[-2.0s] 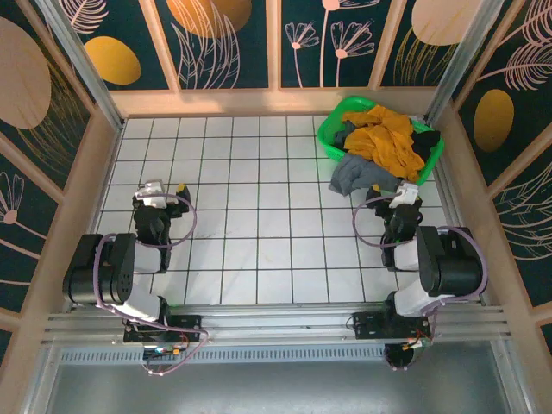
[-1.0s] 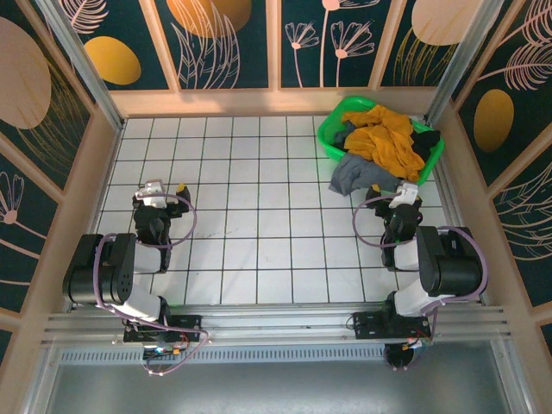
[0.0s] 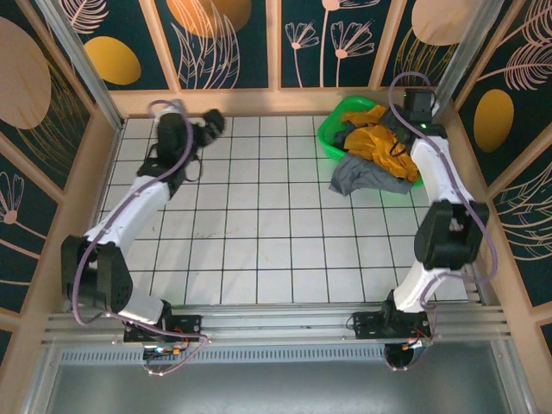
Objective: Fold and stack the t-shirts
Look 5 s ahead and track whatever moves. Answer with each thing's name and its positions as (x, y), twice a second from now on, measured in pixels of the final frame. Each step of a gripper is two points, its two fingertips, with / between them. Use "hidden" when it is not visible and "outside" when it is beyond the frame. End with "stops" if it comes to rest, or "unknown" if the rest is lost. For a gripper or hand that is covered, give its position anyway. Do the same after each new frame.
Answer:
orange t-shirt: (383, 141) (359, 121) (335, 101) (308, 114) (277, 148) (247, 182) (235, 196) (246, 193) (264, 201) (269, 201) (267, 193)
robot's left gripper: (192, 130)/(214, 114) (249, 147)/(266, 142) (214, 147)/(233, 140) (139, 151)/(161, 134) (163, 187)/(184, 174) (203, 207)/(223, 195) (212, 200)/(212, 200) (198, 182)/(199, 182) (204, 217)/(220, 208) (216, 228)/(228, 215) (204, 170)/(204, 170)
robot's right gripper: (392, 117)/(412, 133) (385, 139)/(385, 139) (381, 22)/(381, 23) (204, 127)/(221, 125) (269, 188)/(286, 189) (282, 228)/(298, 229) (285, 228)/(294, 229) (307, 210)/(307, 210) (338, 232)/(339, 232) (335, 232)/(336, 232) (335, 209)/(335, 209)

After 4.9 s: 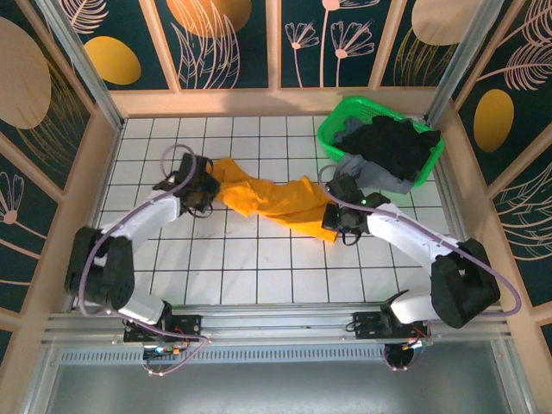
orange t-shirt: (270, 198) (253, 173) (236, 149) (215, 102) (227, 161) (233, 180) stops
robot's left gripper: (214, 191)/(214, 191) (158, 108)/(158, 108) (148, 94)/(148, 94) (142, 37)/(142, 37) (149, 187)/(154, 174) (164, 213)/(170, 199) (166, 224)/(173, 213) stops
robot's right gripper: (334, 223)/(334, 223) (351, 137)/(351, 137) (345, 136)/(346, 136) (332, 103)/(332, 103) (338, 196)/(357, 200) (334, 199)/(347, 207) (301, 163)/(314, 166) (294, 157)/(305, 159) (289, 157)/(299, 158) (294, 159)/(295, 159) (294, 158)/(294, 158)

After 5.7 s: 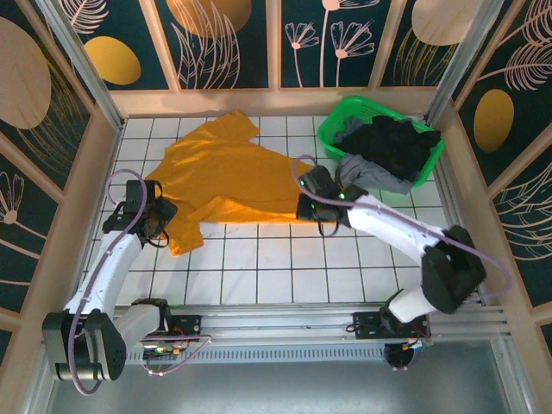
orange t-shirt: (233, 180) (241, 189) (245, 196) (243, 198) (241, 202) (241, 208) (241, 209) (228, 205) (214, 199) (228, 190) (228, 190)
robot's left gripper: (158, 222)/(168, 209) (141, 231)/(155, 218) (152, 241)/(163, 232) (155, 227)/(155, 227) (138, 225)/(138, 224) (131, 224)/(131, 224) (141, 196)/(151, 184) (143, 208)/(151, 198) (135, 212)/(141, 200) (144, 210)/(152, 195) (156, 259)/(167, 244)
robot's right gripper: (306, 209)/(306, 209) (349, 238)/(349, 238) (356, 237)/(356, 237) (355, 239)/(355, 239) (338, 252)/(338, 252) (330, 264)/(348, 269) (318, 193)/(325, 197) (280, 172)/(288, 175) (277, 152)/(288, 158) (287, 149)/(301, 154) (294, 169)/(310, 175)

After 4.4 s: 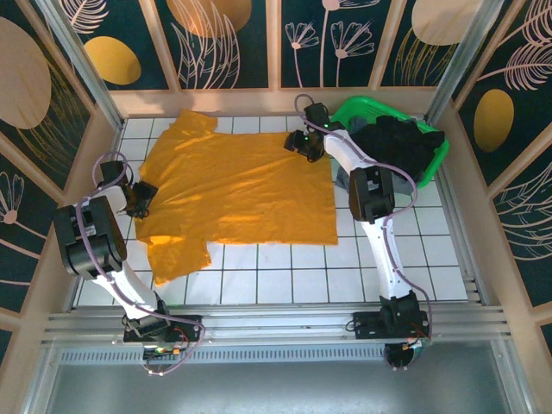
robot's left gripper: (146, 208)/(153, 194) (149, 244)/(160, 230) (158, 273)/(165, 257) (162, 265)/(164, 259) (155, 248)/(155, 247) (152, 254)/(152, 254) (138, 258)/(138, 258) (143, 235)/(143, 235) (142, 186)/(142, 185) (147, 186)/(147, 186) (150, 187)/(150, 186)
robot's right gripper: (288, 148)/(302, 153) (293, 161)/(310, 167) (302, 208)/(319, 215) (319, 219)/(336, 227) (334, 233)/(345, 241) (333, 240)/(337, 242) (339, 245)/(339, 245) (331, 232)/(331, 232) (328, 196)/(328, 196) (324, 183)/(324, 183) (325, 177)/(326, 177)

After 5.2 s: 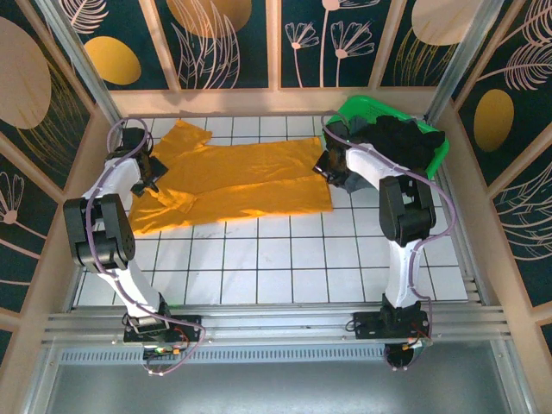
orange t-shirt: (224, 179) (223, 181) (223, 182) (231, 203) (233, 209) stops
robot's left gripper: (142, 188)/(157, 174) (140, 216)/(146, 208) (140, 220)/(143, 217) (129, 247)/(132, 242) (139, 219)/(147, 207) (176, 240)/(182, 230) (181, 238)/(185, 230) (182, 226)/(185, 221) (188, 223)/(188, 222) (205, 194)/(205, 194) (190, 189)/(205, 183)
robot's right gripper: (320, 172)/(331, 180) (326, 186)/(331, 188) (319, 199)/(322, 201) (324, 235)/(330, 238) (302, 220)/(317, 223) (273, 207)/(286, 211) (272, 207)/(285, 211) (272, 207)/(285, 212) (273, 207)/(285, 212) (277, 201)/(289, 206) (282, 206)/(294, 211)

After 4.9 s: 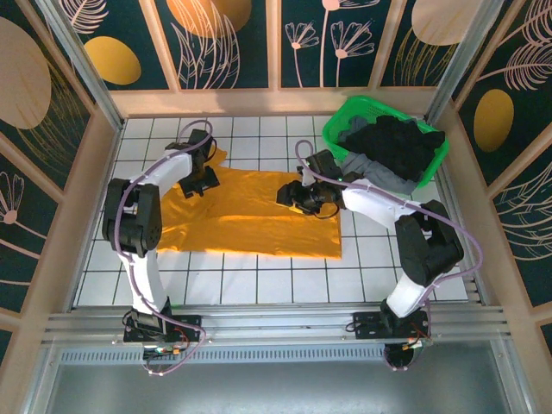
orange t-shirt: (233, 209) (232, 211) (224, 224) (219, 232) stops
robot's left gripper: (193, 193)/(210, 187) (162, 223)/(168, 218) (138, 250)/(142, 244) (148, 174)/(157, 165) (158, 156)/(167, 150) (172, 162)/(187, 155) (183, 159)/(183, 159) (177, 167)/(177, 166) (178, 177)/(179, 177) (178, 177)/(178, 177) (167, 183)/(167, 182)
robot's right gripper: (278, 202)/(290, 207) (302, 226)/(313, 230) (291, 249)/(304, 251) (290, 198)/(304, 201) (284, 178)/(298, 182) (289, 186)/(303, 191) (300, 191)/(314, 197) (322, 191)/(335, 197) (321, 196)/(332, 197) (321, 192)/(327, 192) (313, 185)/(313, 185)

